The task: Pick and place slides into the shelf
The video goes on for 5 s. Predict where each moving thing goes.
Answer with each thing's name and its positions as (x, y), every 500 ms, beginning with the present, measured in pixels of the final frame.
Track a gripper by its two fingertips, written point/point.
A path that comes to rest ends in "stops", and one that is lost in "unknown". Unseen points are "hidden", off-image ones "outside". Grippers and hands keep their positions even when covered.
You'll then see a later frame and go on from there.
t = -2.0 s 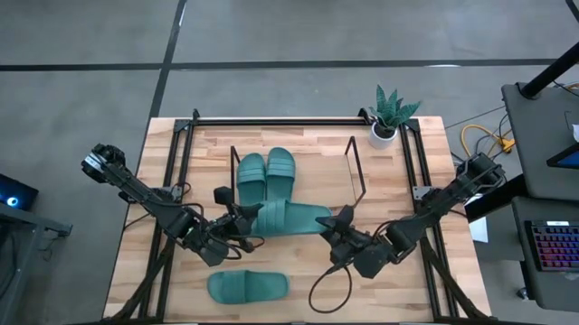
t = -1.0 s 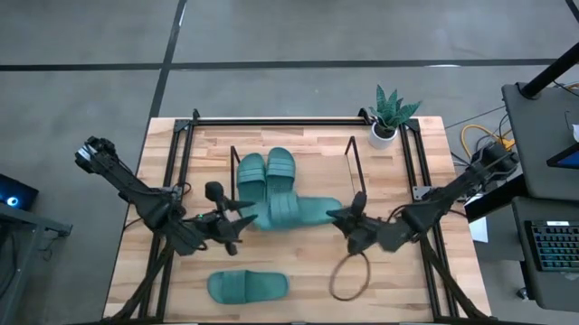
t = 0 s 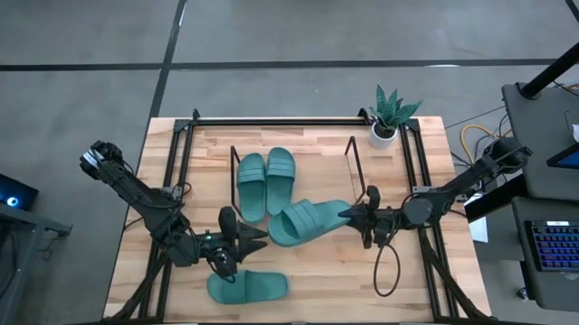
green slide sandal: (308, 223) (309, 225) (309, 224) (307, 215) (306, 191) (305, 167) (305, 159) (307, 162) (308, 163) (308, 165) (306, 176)
robot's left gripper: (267, 234)/(267, 242) (269, 237)/(269, 245) (279, 232)/(279, 239) (277, 220)/(277, 221) (273, 191)/(274, 192) (290, 180)/(290, 181) (295, 183)/(296, 184) (296, 185)/(296, 186) (296, 185)/(297, 186) (296, 185)/(297, 187) (286, 198)/(286, 204)
robot's right gripper: (338, 220)/(338, 217) (338, 220)/(338, 217) (338, 220)/(338, 217) (337, 214)/(339, 204) (337, 213)/(340, 200) (332, 213)/(333, 201) (316, 210)/(316, 201) (306, 193)/(306, 183) (304, 192)/(303, 182) (303, 187)/(303, 185) (305, 193)/(305, 192)

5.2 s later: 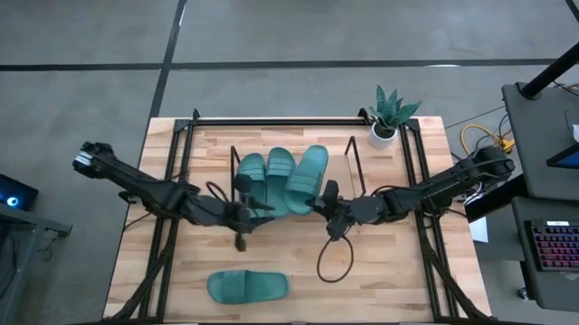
green slide sandal: (306, 181) (310, 191) (312, 194) (308, 191) stops
robot's left gripper: (276, 208)/(275, 216) (252, 203)/(251, 210) (250, 202)/(249, 210) (250, 203)/(250, 210) stops
robot's right gripper: (306, 204)/(306, 202) (317, 216)/(317, 214) (321, 215)/(321, 213) (315, 211)/(314, 210) (311, 211)/(311, 209) (312, 217)/(310, 208) (313, 219)/(310, 207) (314, 220)/(312, 208) (315, 221)/(314, 209) (313, 223)/(311, 205) (310, 222)/(307, 206)

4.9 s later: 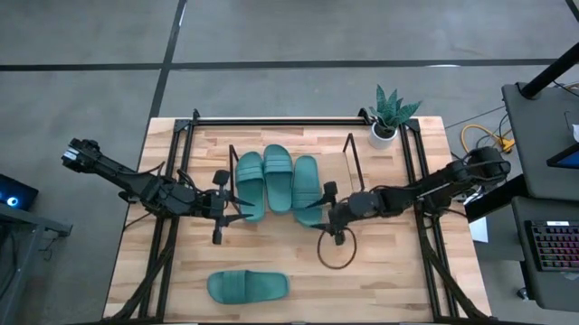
robot's left gripper: (254, 206)/(253, 213) (254, 206)/(253, 213) (253, 206)/(253, 213) (253, 206)/(252, 213) (253, 206)/(252, 214) (253, 206)/(252, 214) (253, 206)/(252, 214) (253, 206)/(252, 213) (253, 208)/(252, 215) (245, 238)/(242, 244) (230, 267)/(227, 273)
robot's right gripper: (309, 225)/(306, 208) (312, 217)/(311, 203) (308, 207)/(308, 196) (310, 202)/(310, 199) (308, 201)/(308, 201) (308, 208)/(308, 208) (308, 210)/(308, 206) (305, 212)/(305, 203) (310, 212)/(312, 203) (319, 217)/(321, 210) (319, 218)/(321, 211)

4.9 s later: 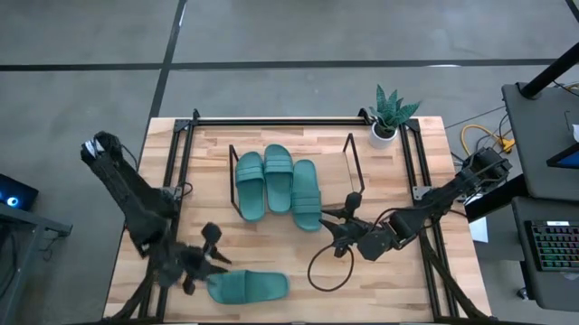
green slide sandal: (248, 287) (248, 287) (248, 287) (248, 287) (249, 286) (253, 287) (254, 285) (260, 258) (270, 228) (281, 211) (286, 205)
robot's left gripper: (230, 264)/(227, 271) (229, 276)/(228, 281) (225, 285)/(219, 298) (227, 282)/(222, 292) (230, 276)/(227, 286) (235, 281)/(231, 289) (235, 281)/(235, 281) (233, 252)/(233, 252) (245, 223)/(245, 223) (255, 210)/(255, 210) (262, 205)/(262, 205)
robot's right gripper: (319, 218)/(321, 211) (319, 218)/(321, 211) (319, 218)/(321, 211) (320, 218)/(321, 211) (320, 218)/(321, 211) (320, 218)/(321, 212) (320, 218)/(321, 212) (322, 231)/(322, 225) (317, 242)/(316, 229) (314, 237)/(312, 225) (302, 228)/(302, 212)

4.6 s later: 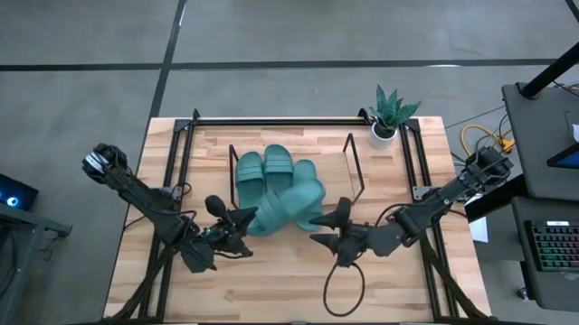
green slide sandal: (284, 208) (286, 204) (289, 200) (291, 196) (297, 195) (302, 194) (311, 196) (319, 208) (317, 219) stops
robot's left gripper: (257, 208)/(257, 208) (264, 205)/(264, 205) (266, 204)/(266, 204) (268, 199)/(268, 199) (273, 197)/(273, 197) (274, 198)/(275, 200) (263, 206)/(267, 216) (258, 244)/(255, 257) (267, 237)/(267, 245) (275, 228)/(274, 236) (287, 216)/(286, 225)
robot's right gripper: (311, 235)/(310, 222) (299, 220)/(300, 204) (295, 215)/(295, 199) (296, 216)/(296, 202) (297, 211)/(297, 207) (299, 210)/(299, 209) (310, 205)/(310, 205) (331, 223)/(331, 223) (327, 229)/(327, 229) stops

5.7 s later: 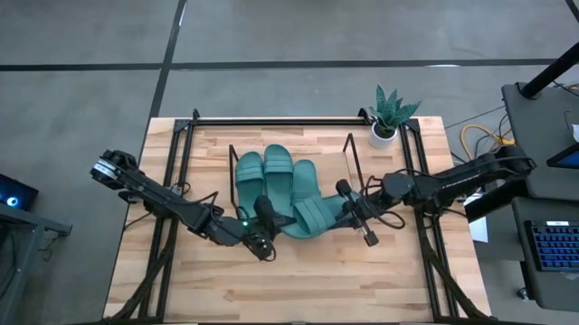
green slide sandal: (319, 215) (316, 191) (316, 170) (327, 161) (329, 163) (331, 165) (331, 165) (333, 167) stops
robot's left gripper: (295, 220)/(295, 220) (286, 201)/(286, 202) (297, 188)/(298, 189) (317, 181)/(317, 181) (322, 180)/(322, 180) (326, 186)/(326, 186) (326, 186)/(326, 186) (326, 188)/(327, 189) (329, 191)/(330, 192) stops
robot's right gripper: (328, 229)/(328, 229) (335, 193)/(336, 184) (354, 182)/(355, 174) (370, 173)/(371, 164) (369, 175)/(370, 167) (369, 176)/(369, 169) (359, 193)/(358, 187) (351, 208)/(349, 196) (344, 200)/(343, 189) (342, 195)/(342, 189) (342, 191)/(342, 190)

